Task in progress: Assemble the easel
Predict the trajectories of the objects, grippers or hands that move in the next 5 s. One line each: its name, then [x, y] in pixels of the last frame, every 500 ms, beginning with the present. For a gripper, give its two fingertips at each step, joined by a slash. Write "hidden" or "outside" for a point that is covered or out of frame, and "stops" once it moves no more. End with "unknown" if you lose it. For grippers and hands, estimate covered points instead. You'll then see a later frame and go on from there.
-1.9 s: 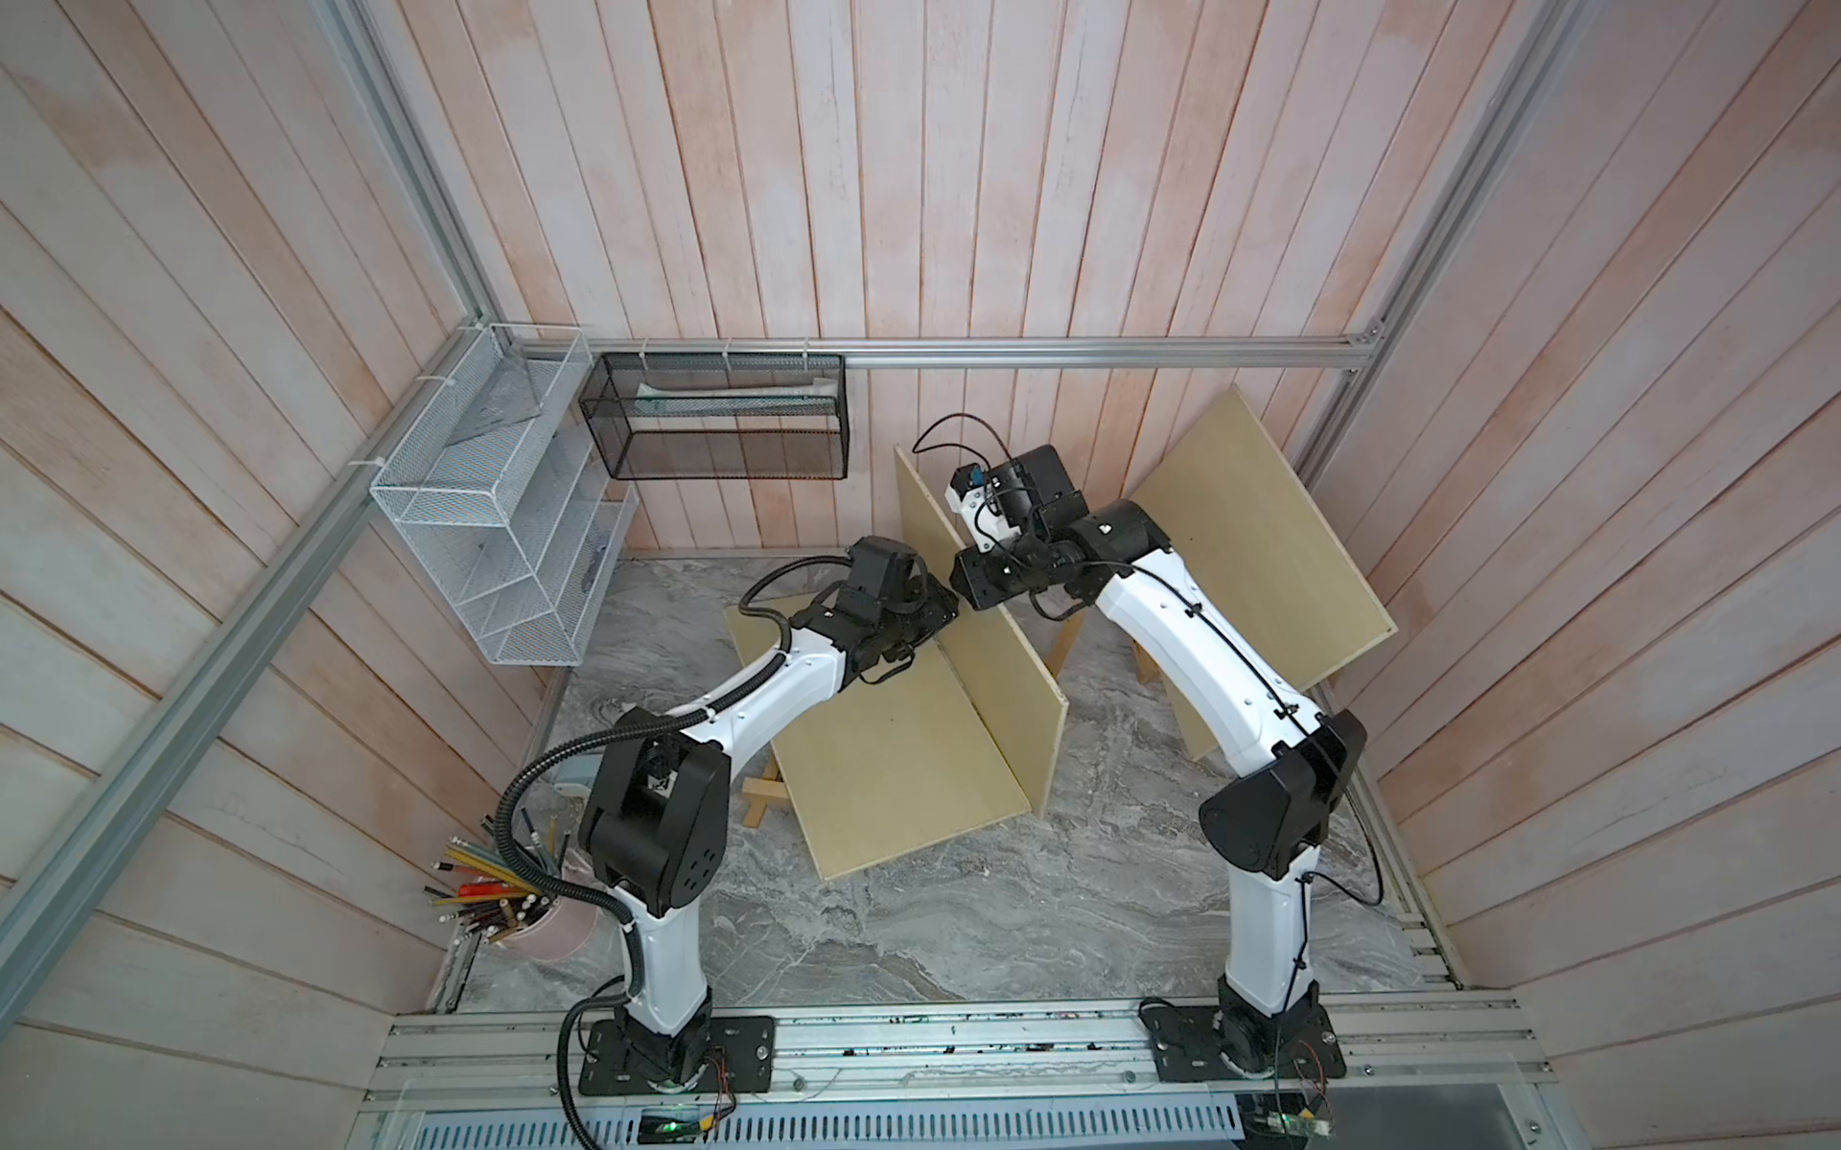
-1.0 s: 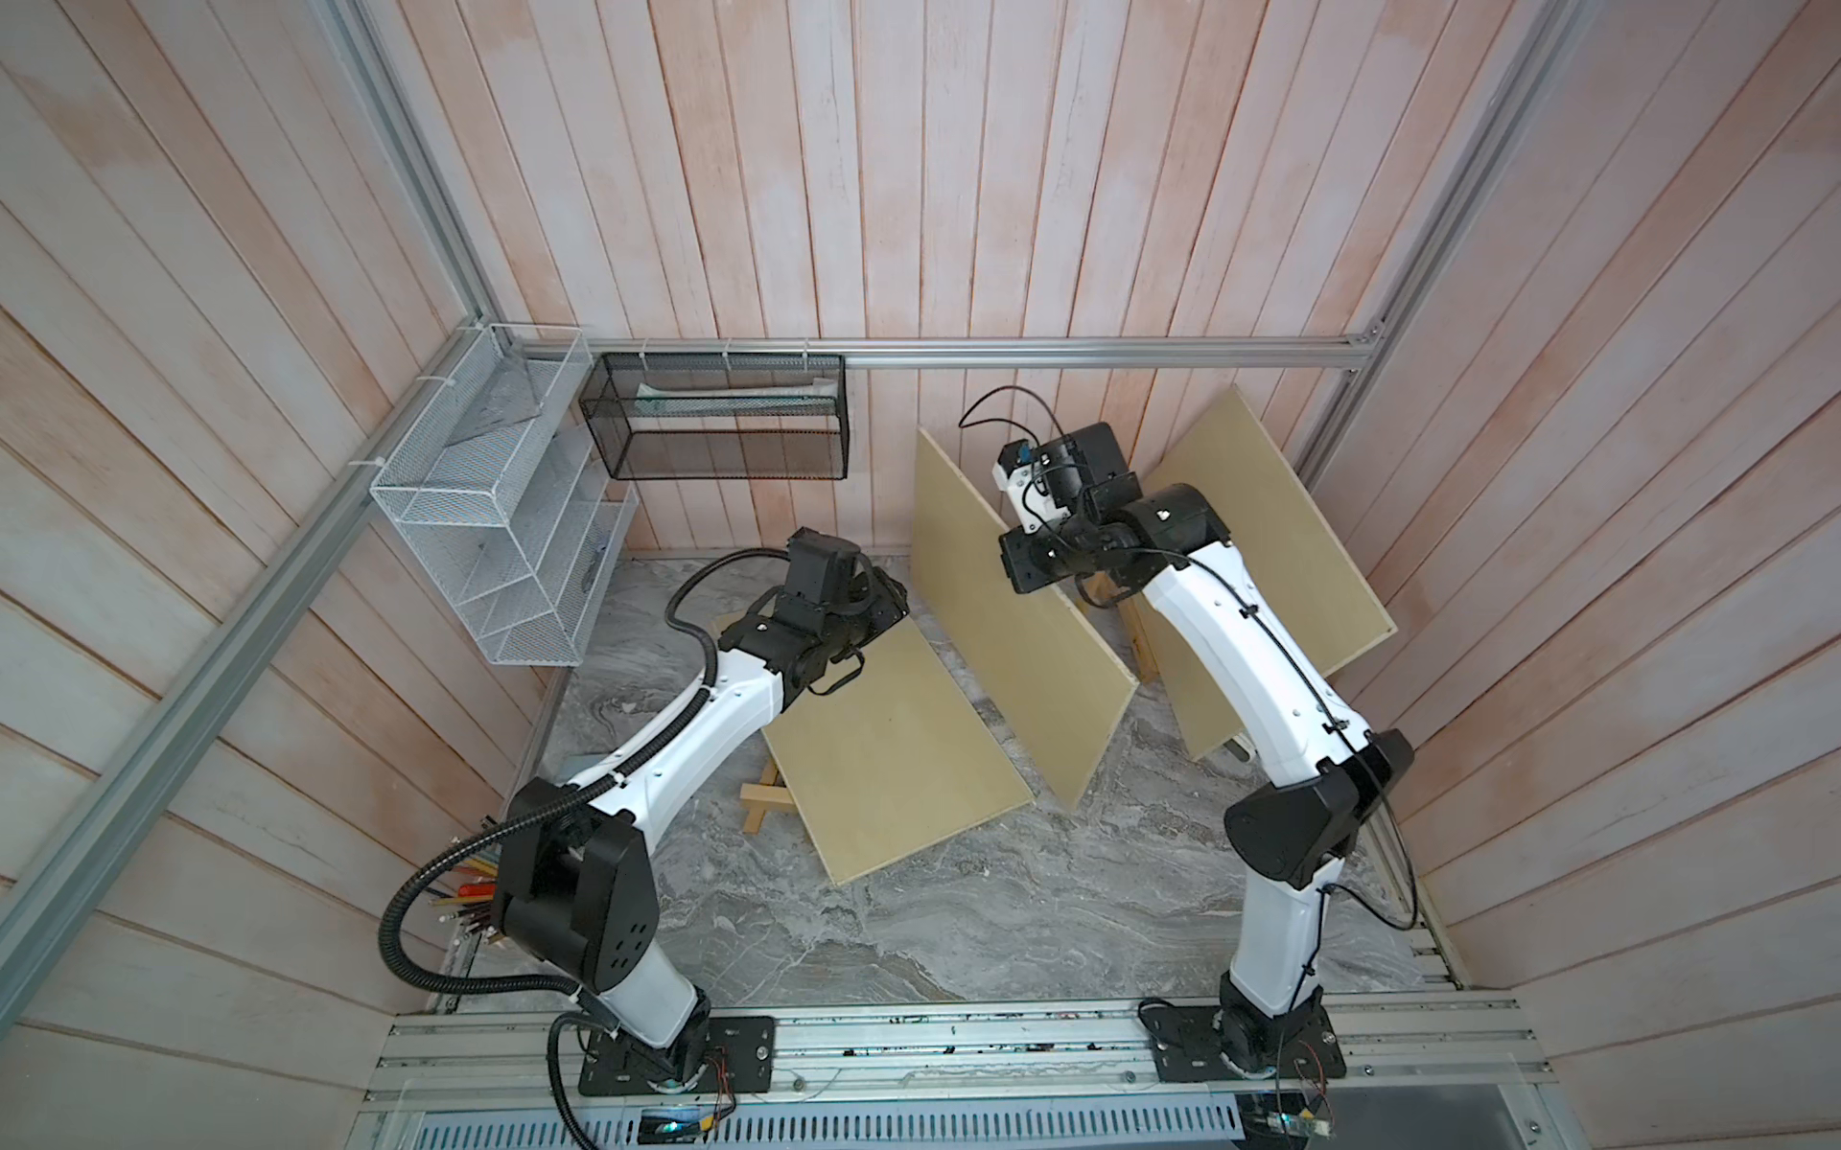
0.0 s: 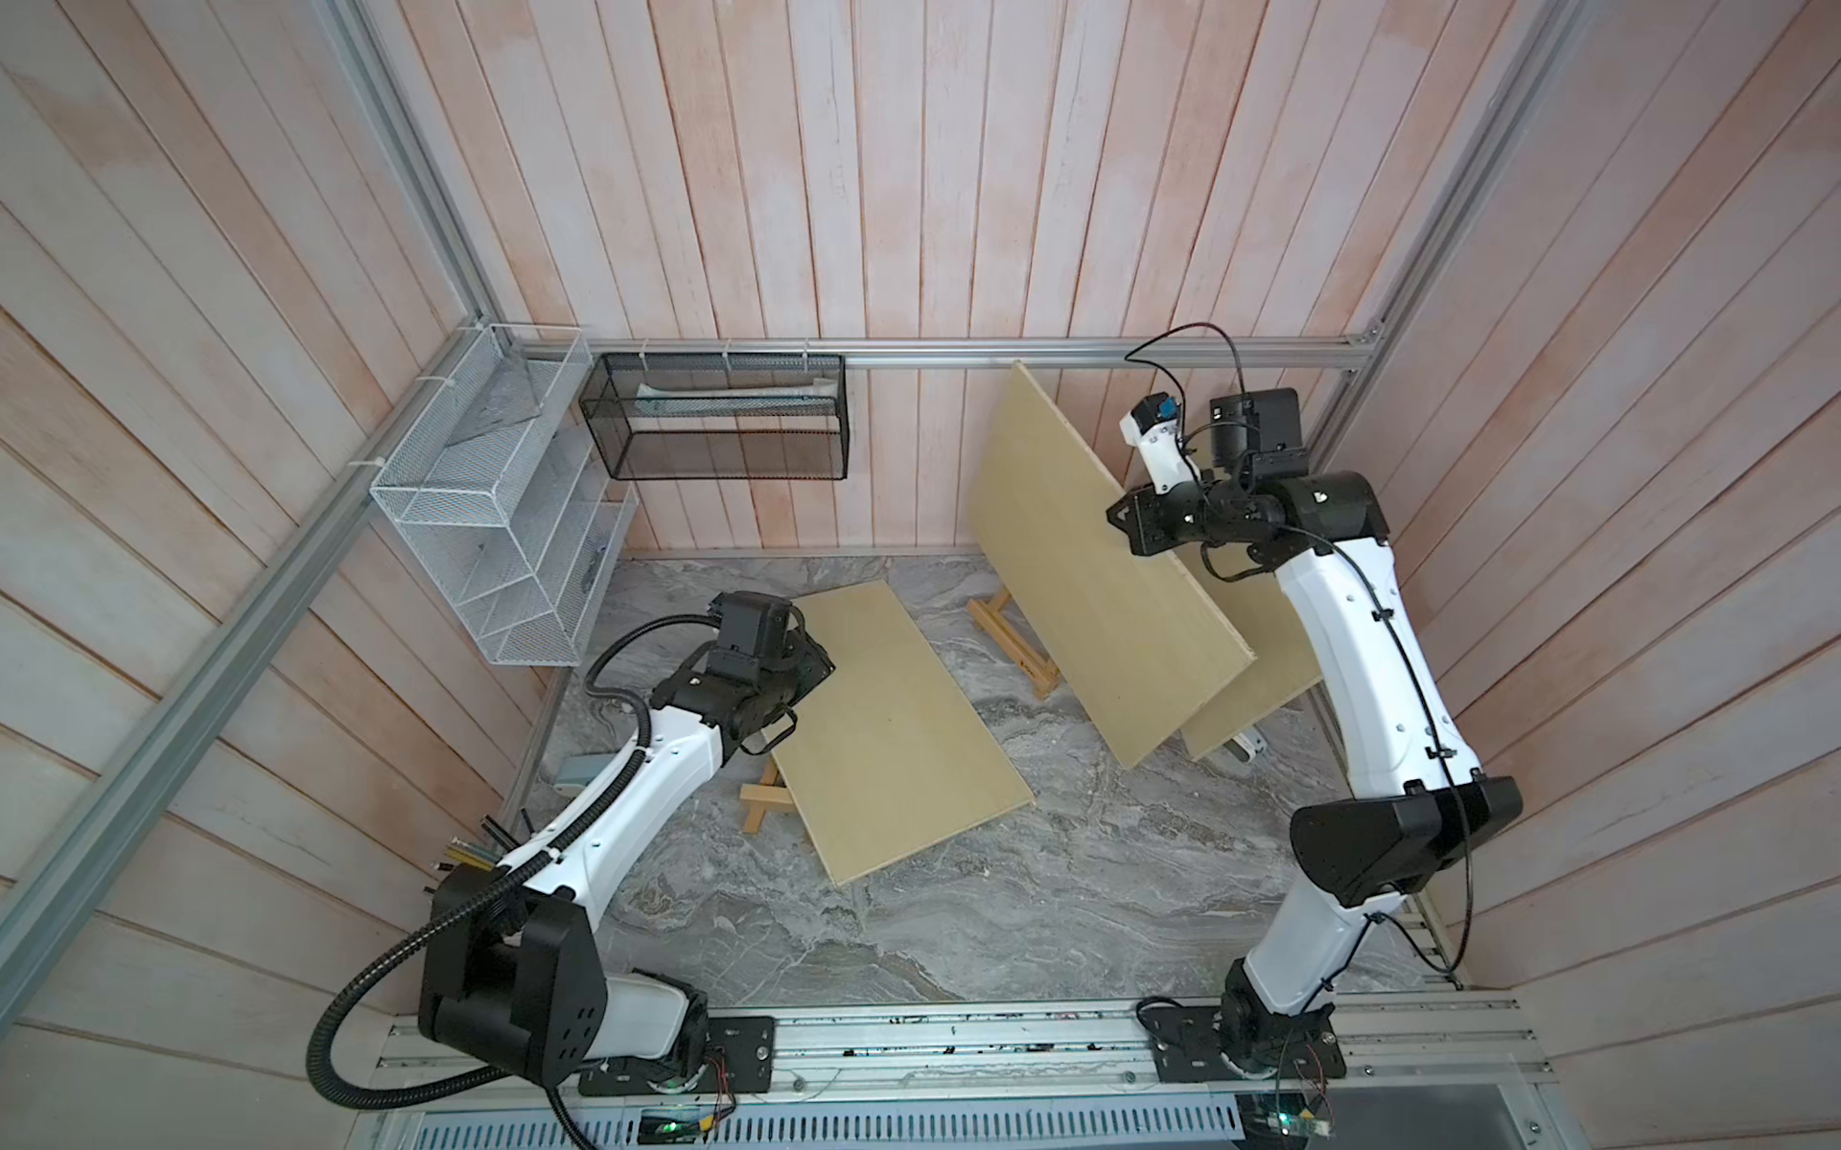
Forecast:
plywood board: [866, 719] [866, 719] [866, 719] [866, 719] [866, 719] [866, 719] [866, 719] [863, 716] [855, 708] [843, 700] [794, 672]
robot's left gripper: [789, 680]/[823, 652] [784, 688]/[818, 659] [783, 689]/[817, 660] [775, 695]/[811, 662] [741, 740]/[783, 698] [751, 738]/[790, 704] [763, 717]/[795, 691] [774, 724]/[800, 704] [779, 690]/[789, 682] [764, 655]/[770, 650] [737, 610]/[741, 608]
robot's right gripper: [1108, 514]/[1113, 512] [1093, 525]/[1098, 523] [1087, 511]/[1096, 507] [1089, 483]/[1120, 471] [1076, 475]/[1130, 454] [959, 693]/[996, 679] [954, 686]/[990, 674] [952, 700]/[988, 687] [950, 706]/[986, 692] [956, 688]/[992, 674] [980, 665]/[1016, 656]

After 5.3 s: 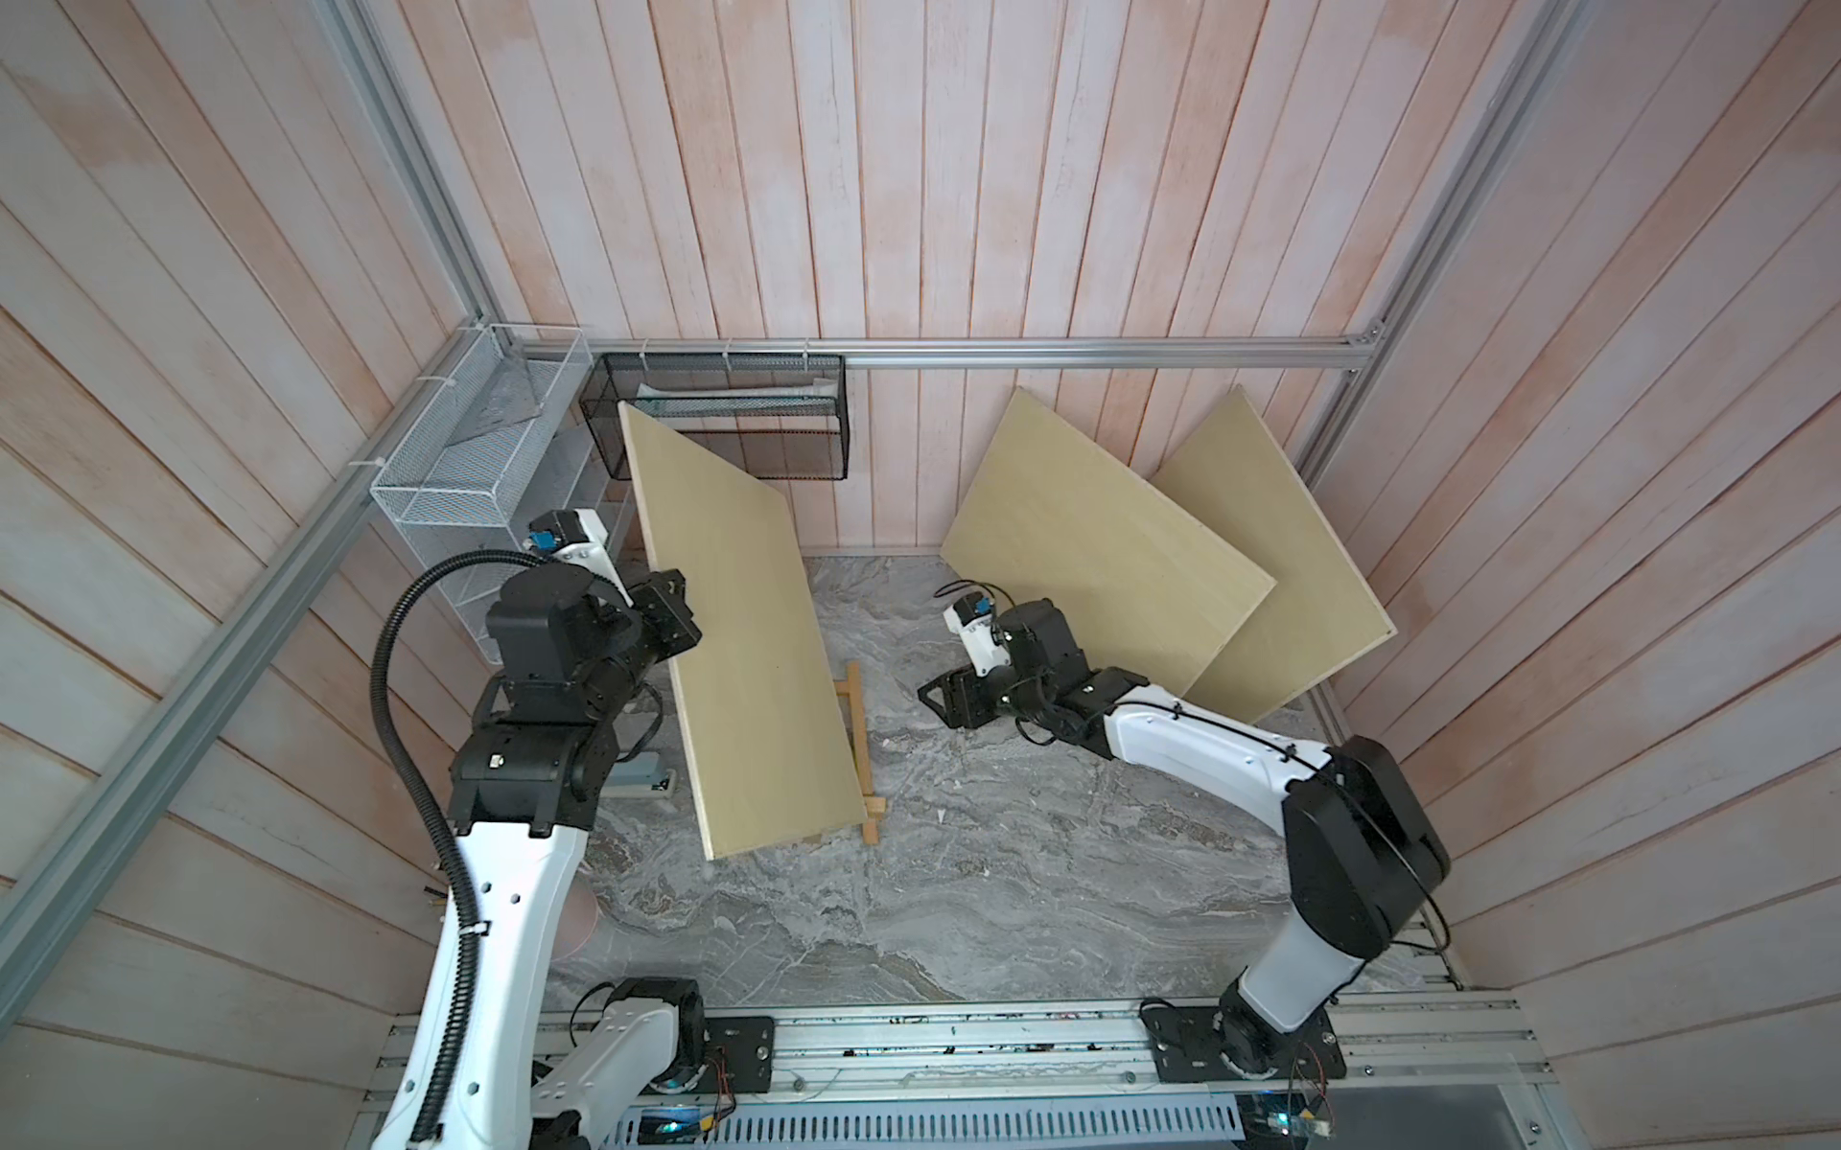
plywood board: [748, 635] [702, 658] [690, 661] [675, 660] [659, 655] [662, 655] [667, 653] [679, 632] [713, 605] [780, 603] [810, 635]
small wooden easel: [823, 756] [828, 753] [831, 756] [887, 735] [939, 691] [904, 668] [885, 710] stops
robot's left gripper: [674, 577]/[679, 575] [636, 601]/[642, 599] [629, 605]/[635, 602] [605, 602]/[611, 599] [598, 601]/[605, 598] [602, 602]/[608, 599] [605, 581]/[612, 578] [617, 565]/[624, 564] [632, 553]/[640, 554] [740, 556]/[745, 558] [841, 593]/[845, 594]
robot's right gripper: [920, 694]/[954, 679] [850, 728]/[883, 710] [843, 738]/[860, 727] [929, 723]/[939, 718] [951, 663]/[960, 659] [895, 620]/[903, 613] [884, 673]/[889, 662] [896, 698]/[914, 661] [949, 623]/[996, 585] [1008, 596]/[1061, 577] [1013, 590]/[1069, 574]

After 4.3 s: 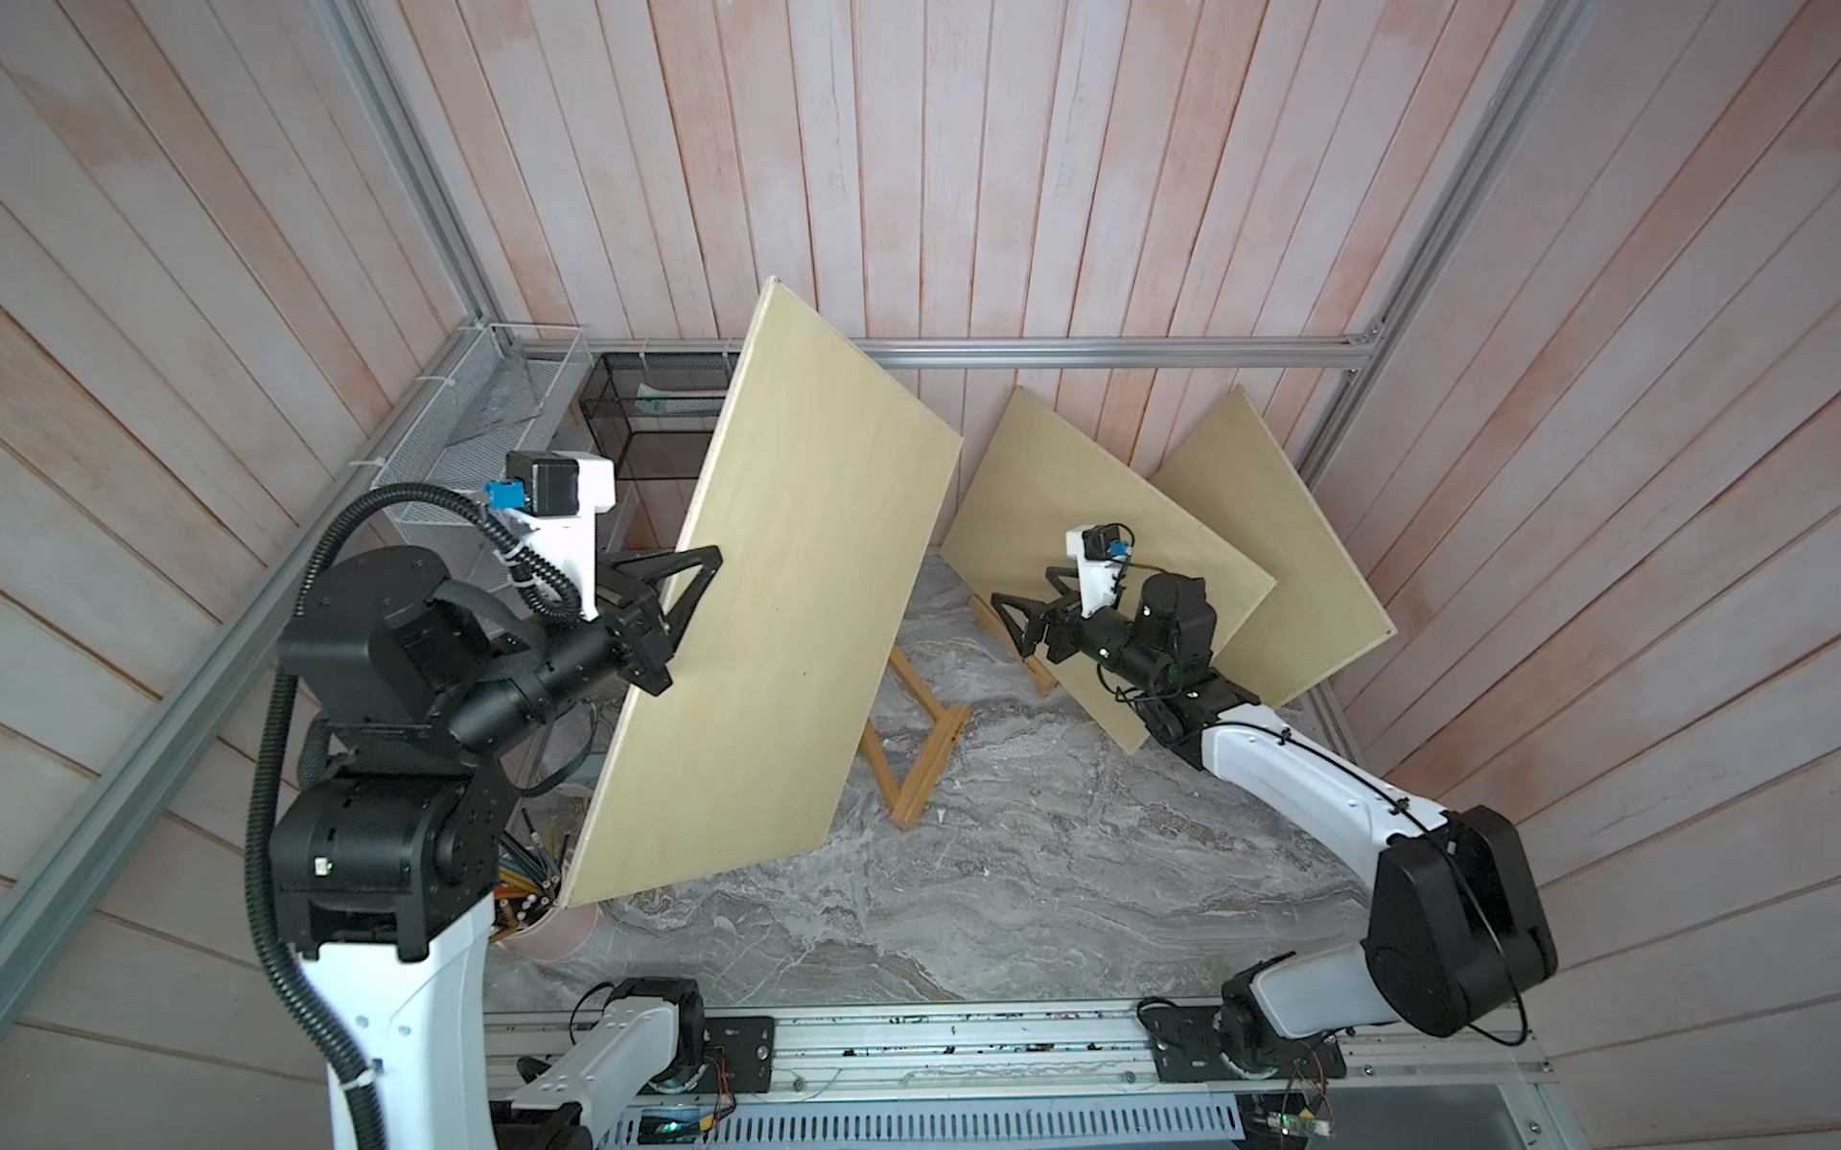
plywood board: [768, 589] [798, 622] [828, 655] [851, 681] [846, 687] [846, 687] [846, 687] [850, 685] [851, 672] stops
robot's left gripper: [709, 548]/[715, 551] [824, 581]/[829, 583] [832, 581]/[837, 581] [851, 589]/[857, 589] [777, 518]/[850, 518] [626, 608]/[689, 562] [616, 610]/[682, 561] [612, 612]/[679, 564] [606, 615]/[675, 567] [606, 618]/[675, 571] [738, 762]/[802, 732]
robot's right gripper: [994, 598]/[1045, 574] [1011, 589]/[1066, 571] [1016, 599]/[1073, 584] [1019, 607]/[1077, 592] [1010, 626]/[1065, 610] [926, 760]/[958, 746] [916, 763]/[939, 754] [914, 735]/[926, 734] [906, 707]/[915, 707] [898, 689]/[905, 689] [902, 692]/[910, 691]

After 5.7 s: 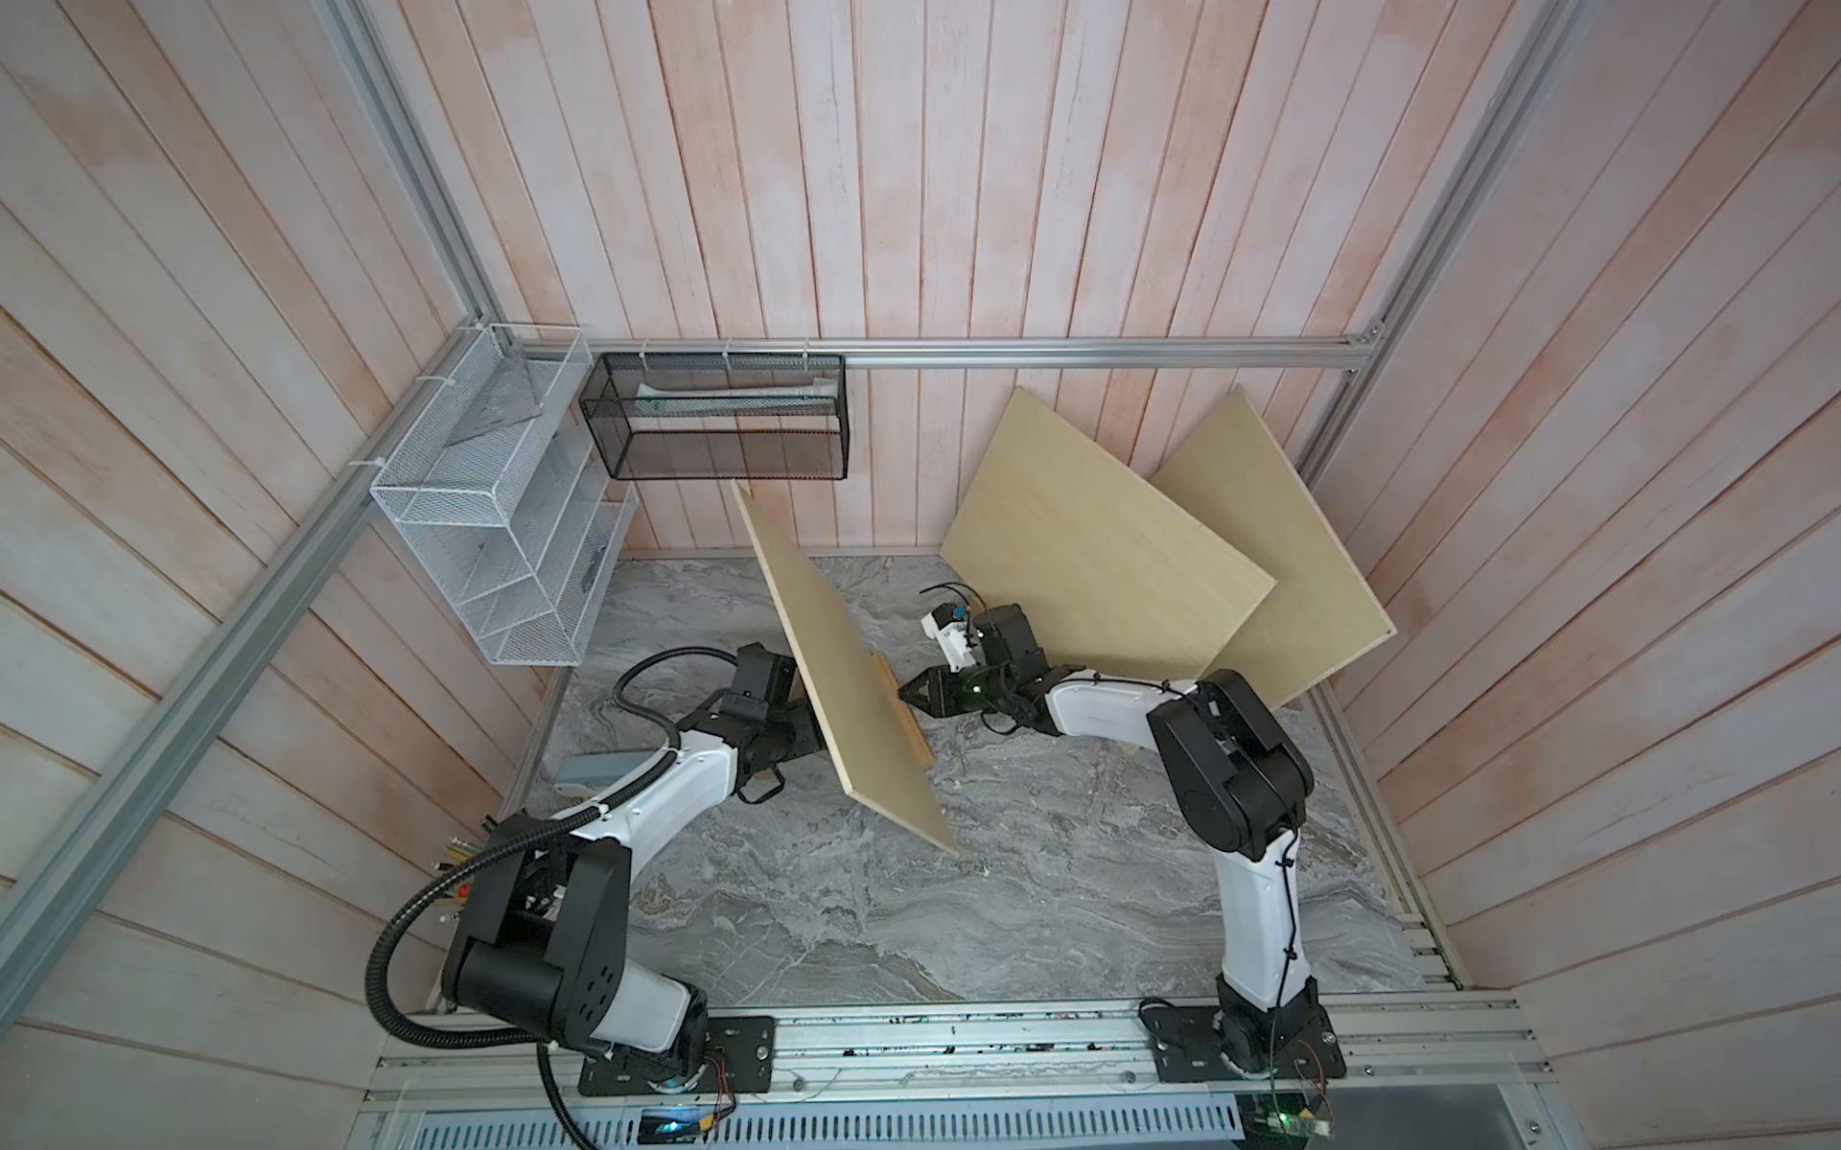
plywood board: [849, 670] [856, 651] [876, 631] [862, 632] [851, 637] [845, 645] [843, 656] [843, 658] [847, 654] [859, 630] [874, 607]
small wooden easel: [854, 707] [860, 682] [871, 652] [870, 650] [869, 650] [869, 650] [869, 650] [869, 650] [871, 650] [879, 635] [887, 619]
robot's left gripper: [763, 741]/[826, 722] [776, 703]/[835, 687] [808, 645]/[862, 628] [785, 655]/[843, 636] [766, 653]/[826, 631] [739, 669]/[798, 639] [739, 671]/[797, 640] [739, 661]/[797, 628] stops
robot's right gripper: [901, 694]/[909, 693] [895, 678]/[904, 677] [919, 636]/[930, 636] [936, 648]/[958, 645] [963, 643]/[991, 636] [953, 674]/[981, 664] [848, 833]/[874, 758] [853, 855]/[873, 774] [847, 864]/[868, 783] [854, 821]/[888, 749] [876, 792]/[914, 725]

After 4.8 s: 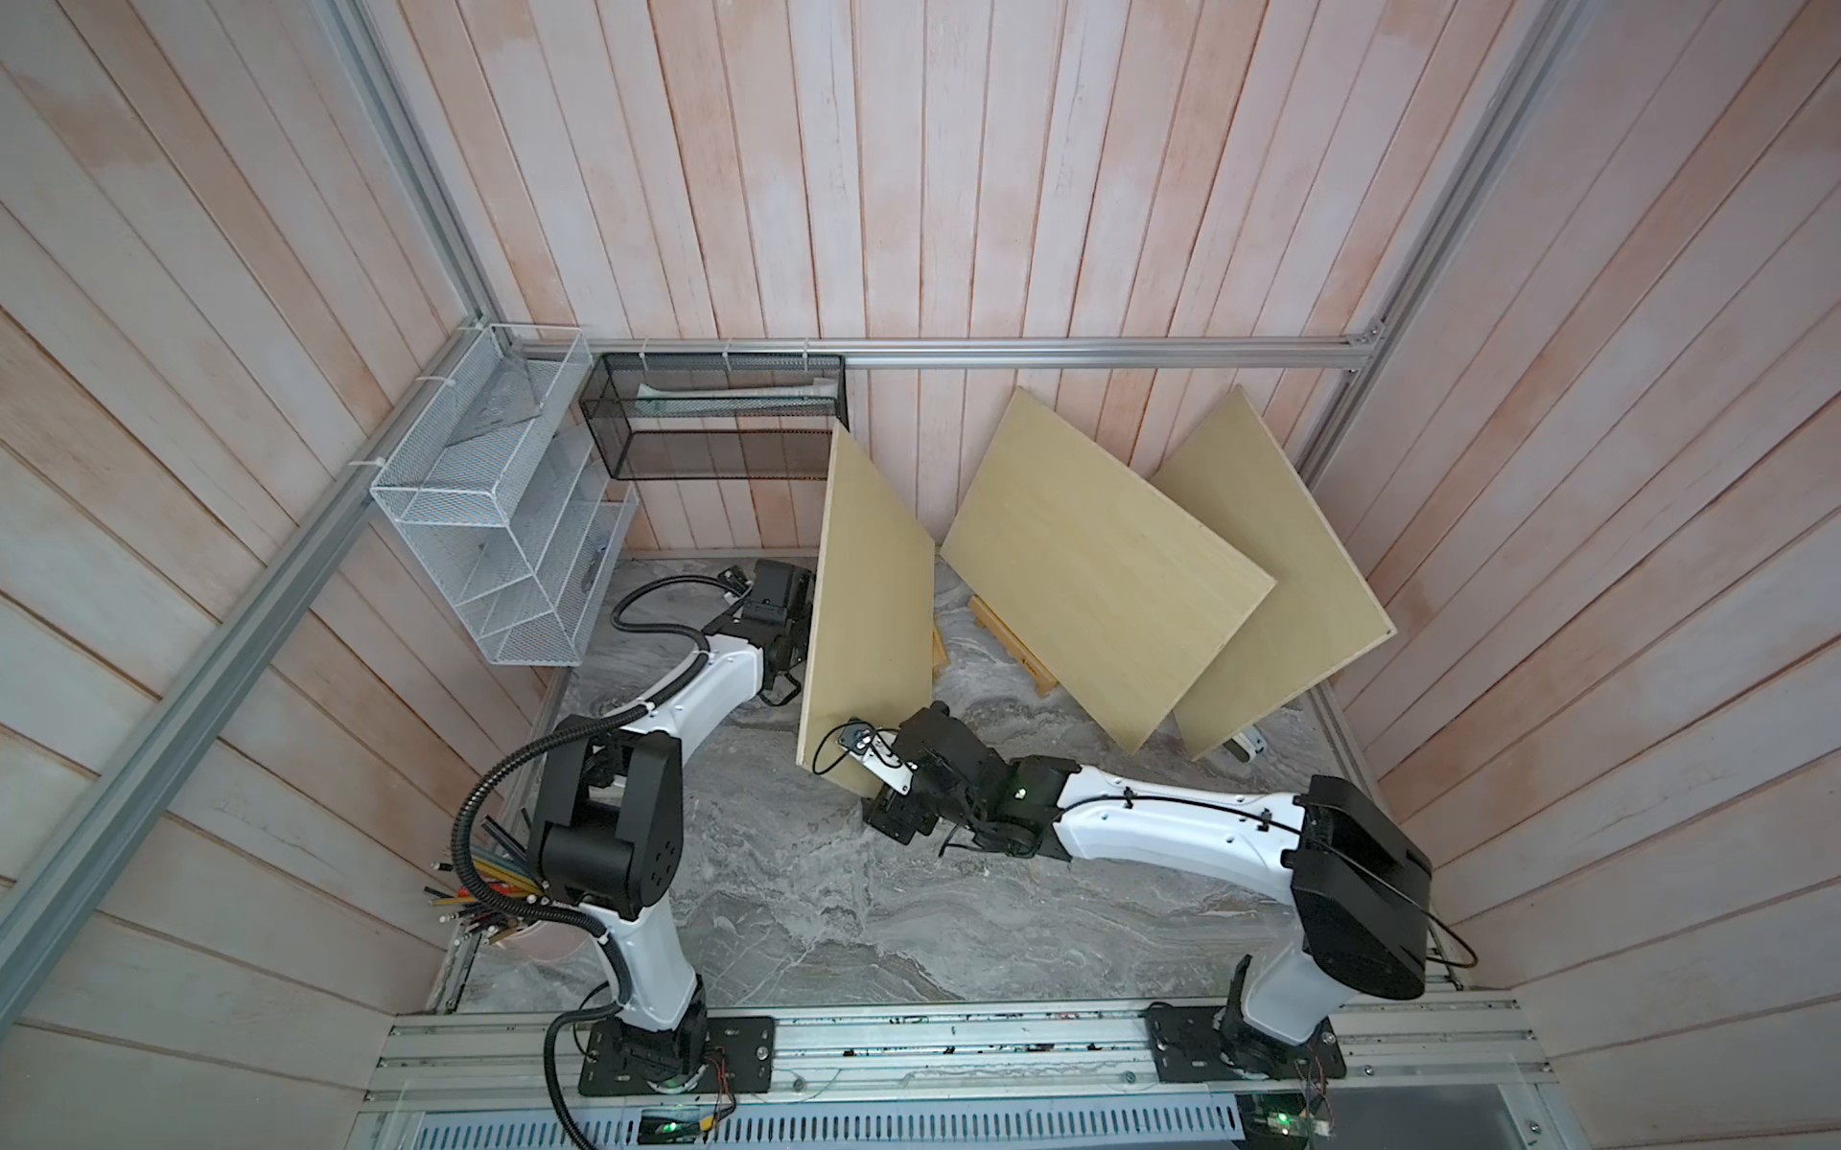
plywood board: [872, 609] [877, 604] [899, 597] [926, 586] [932, 584] [938, 581] [976, 603] [982, 593] stops
robot's left gripper: [750, 663]/[807, 630] [756, 660]/[813, 626] [760, 661]/[816, 627] [763, 662]/[819, 628] [764, 662]/[821, 628] [765, 663]/[822, 629] [765, 666]/[821, 633] [758, 661]/[818, 628] [768, 628]/[829, 601] [832, 570]/[885, 554] [849, 564]/[857, 561]
robot's right gripper: [866, 795]/[904, 727] [877, 791]/[917, 726] [901, 767]/[946, 711] [945, 756]/[972, 727] [969, 740]/[991, 721] [993, 686]/[1014, 676] [1014, 664]/[1021, 661] [1033, 623]/[1040, 621] [1015, 595]/[1022, 593] stops

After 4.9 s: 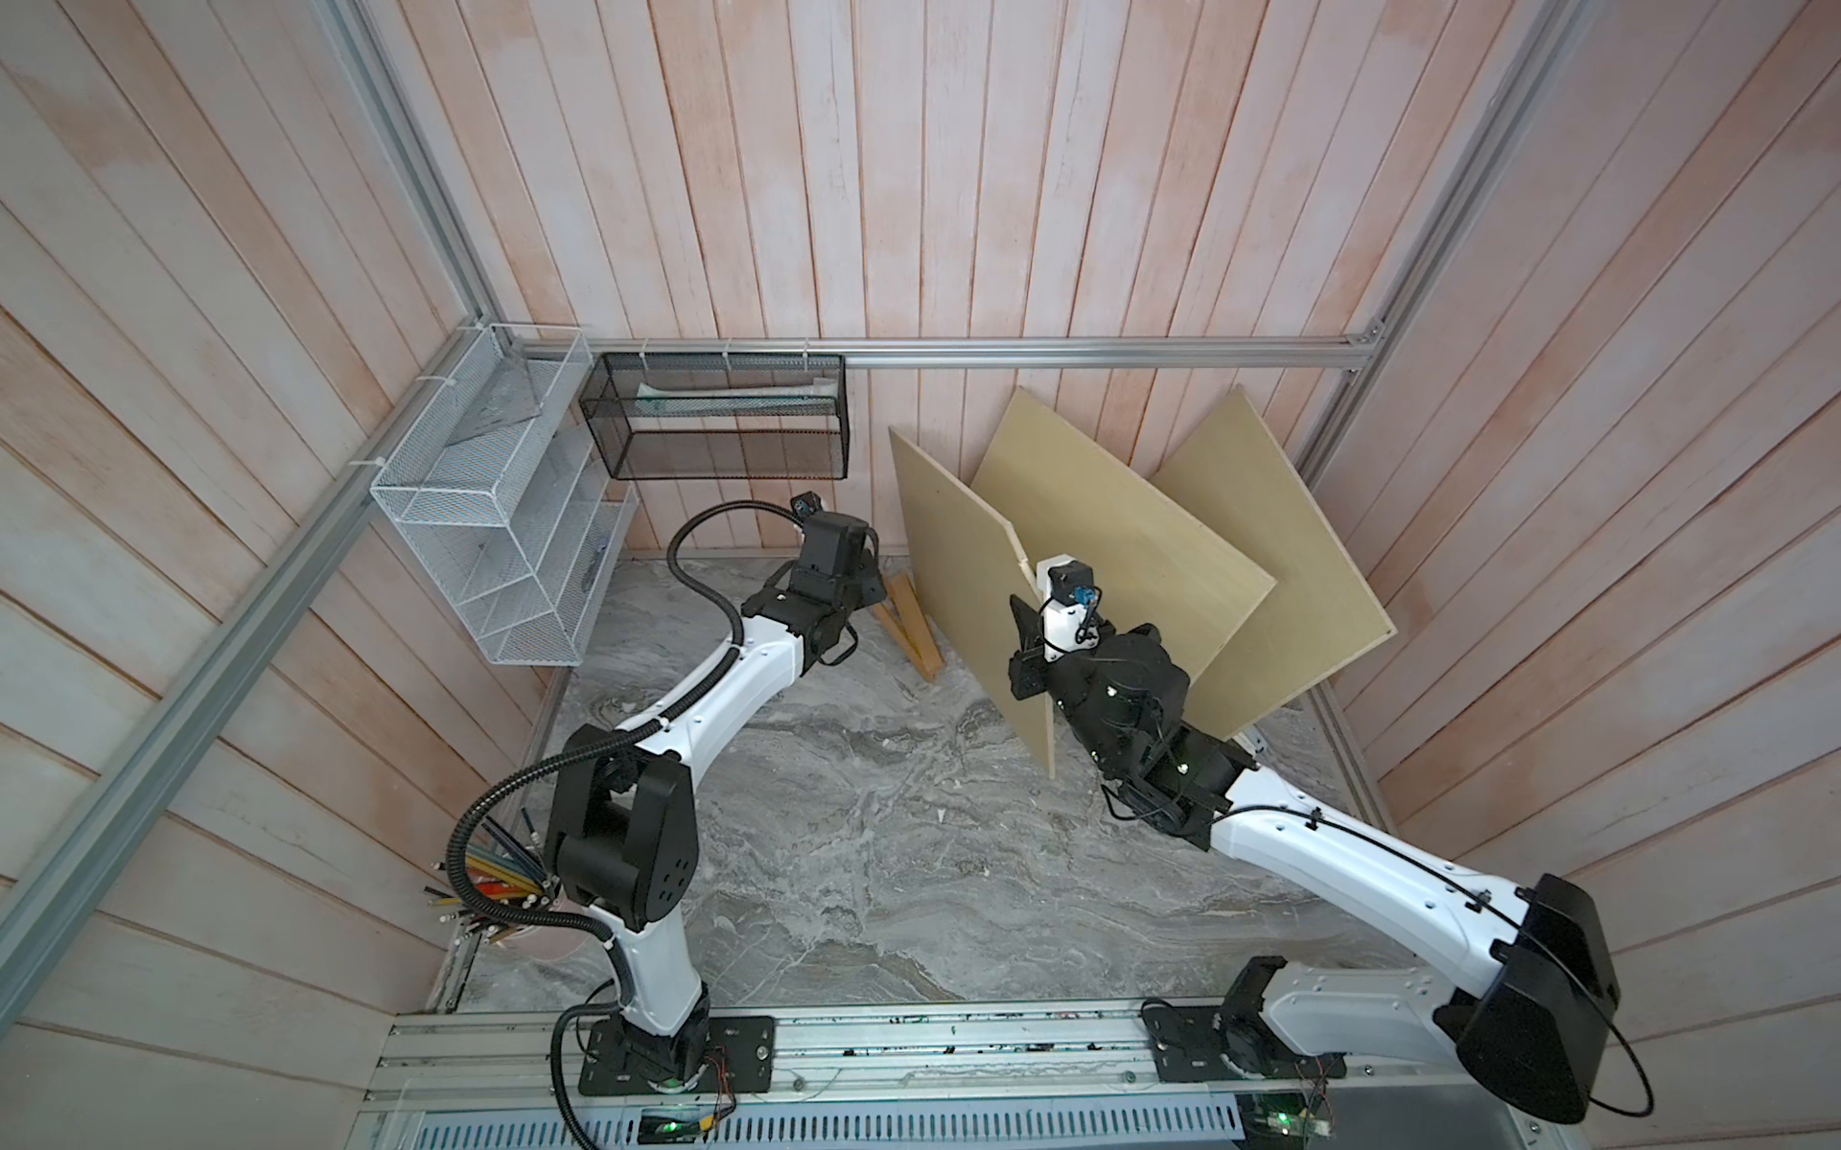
plywood board: [972, 586] [968, 585] [949, 566] [946, 559] [939, 553] [942, 567] [941, 581] [918, 584] [918, 584] [919, 595] [920, 604]
small wooden easel: [883, 609] [881, 620] [888, 646] stops
robot's left gripper: [843, 572]/[860, 565] [851, 574]/[860, 571] [863, 608]/[871, 605] [874, 618]/[883, 614] [877, 620]/[886, 616] [889, 619]/[898, 615] [888, 619]/[897, 614] [888, 618]/[897, 614] [888, 602]/[896, 598] [858, 613]/[896, 589] [799, 607]/[858, 569]
robot's right gripper: [1013, 598]/[1020, 596] [1011, 586]/[1018, 584] [978, 563]/[985, 560] [967, 546]/[973, 544] [954, 530]/[961, 528] [959, 535]/[966, 533] [985, 635]/[992, 632] [945, 710]/[988, 685] [951, 706]/[1021, 665] [998, 651]/[1072, 626] [993, 640]/[1064, 619]

